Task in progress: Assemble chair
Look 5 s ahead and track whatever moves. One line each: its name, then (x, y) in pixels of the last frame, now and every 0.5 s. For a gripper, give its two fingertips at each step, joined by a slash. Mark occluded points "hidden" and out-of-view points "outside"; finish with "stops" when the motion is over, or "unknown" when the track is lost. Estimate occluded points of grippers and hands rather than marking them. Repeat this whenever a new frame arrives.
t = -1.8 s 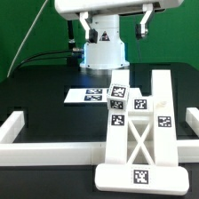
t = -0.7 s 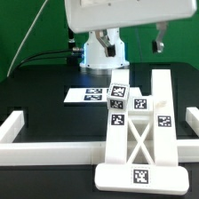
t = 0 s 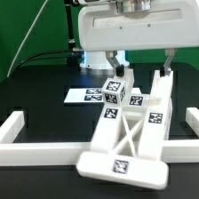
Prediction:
white chair assembly: (129, 128) (132, 111) (135, 111) (137, 111) stops
gripper: (124, 75)/(161, 75) (136, 84)/(171, 85) (145, 85)/(180, 87) (154, 67)/(191, 68) (156, 55)/(193, 54) (159, 56)/(194, 57) (158, 56)/(193, 57) (154, 58)/(187, 58) (151, 62)/(185, 62) (153, 73)/(184, 76) (140, 90)/(169, 91)

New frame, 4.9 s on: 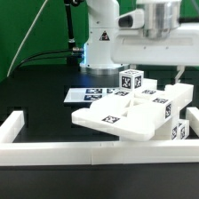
white tagged cube nut: hidden hidden hidden hidden hidden hidden (165, 50) (156, 42) (153, 44) (157, 45) (163, 45)
gripper: (142, 84)/(172, 86) (144, 99)/(171, 102) (146, 102)/(167, 105) (150, 102)/(162, 104) (150, 102)/(162, 104) (158, 68)/(171, 68) (157, 53)/(172, 52) (146, 41)/(162, 40) (144, 45)/(161, 44) (148, 41)/(167, 41) (154, 48)/(174, 47)

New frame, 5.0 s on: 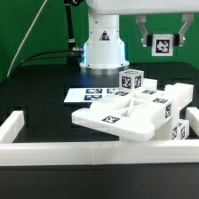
white tagged cube nut: (163, 45) (167, 60) (171, 71) (174, 77) (172, 77) (171, 76) (172, 76) (177, 77) (174, 77) (170, 76) (169, 77)
gripper: (154, 48)/(174, 47) (163, 67)/(182, 68) (160, 74)/(180, 75) (165, 77)/(184, 78) (162, 77)/(181, 78) (165, 77)/(184, 78) (159, 77)/(178, 78) (168, 77)/(187, 78) (163, 78)/(183, 78) (161, 76)/(180, 77) (163, 76)/(182, 76)

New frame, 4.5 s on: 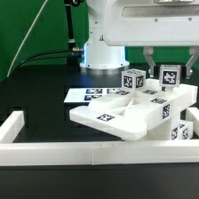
white tagged cube nut: (170, 76) (169, 77) (169, 78) (172, 78) (170, 78) (170, 75) (172, 74) (171, 78) (170, 79) (174, 72) (186, 44)
gripper: (161, 76)/(180, 77) (163, 76)/(182, 76) (160, 78)/(179, 78) (162, 79)/(181, 79) (162, 79)/(181, 79) (162, 71)/(182, 72) (164, 76)/(183, 77) (161, 79)/(180, 80) (161, 83)/(181, 83) (161, 79)/(181, 80) (178, 32)/outside

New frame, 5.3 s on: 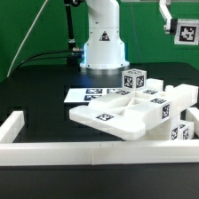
white tagged cube nut: (187, 32) (187, 37) (179, 48) (176, 53) (176, 53) (175, 65) (167, 73) (171, 76) (173, 78) (173, 81) (173, 83)
gripper: (177, 32)/(197, 33) (175, 40)/(197, 40) (168, 51)/(189, 51) (167, 53)/(187, 54) (167, 53)/(187, 54) (173, 71)/(193, 71) (159, 74)/(178, 75) (164, 78)/(183, 79) (162, 80)/(181, 81) (164, 83)/(183, 84) (164, 85)/(183, 86)

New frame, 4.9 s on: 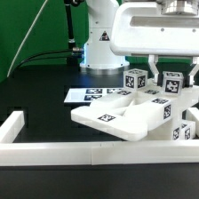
white chair assembly: (140, 111) (140, 110) (140, 110) (140, 110) (140, 110) (140, 110) (140, 110) (140, 110) (142, 111) (143, 111) (147, 109)
white tagged cube nut: (173, 83) (172, 84) (172, 84) (172, 84) (172, 84) (172, 84) (172, 84) (172, 84) (173, 83) (174, 84) (180, 84)
gripper: (164, 85)/(183, 86) (154, 85)/(193, 87) (152, 85)/(195, 87) (146, 71)/(190, 72) (152, 61)/(197, 59) (156, 65)/outside (154, 73)/(194, 75) (159, 80)/(197, 83) (169, 80)/(186, 82) (169, 81)/(184, 83) (181, 80)/(190, 83)

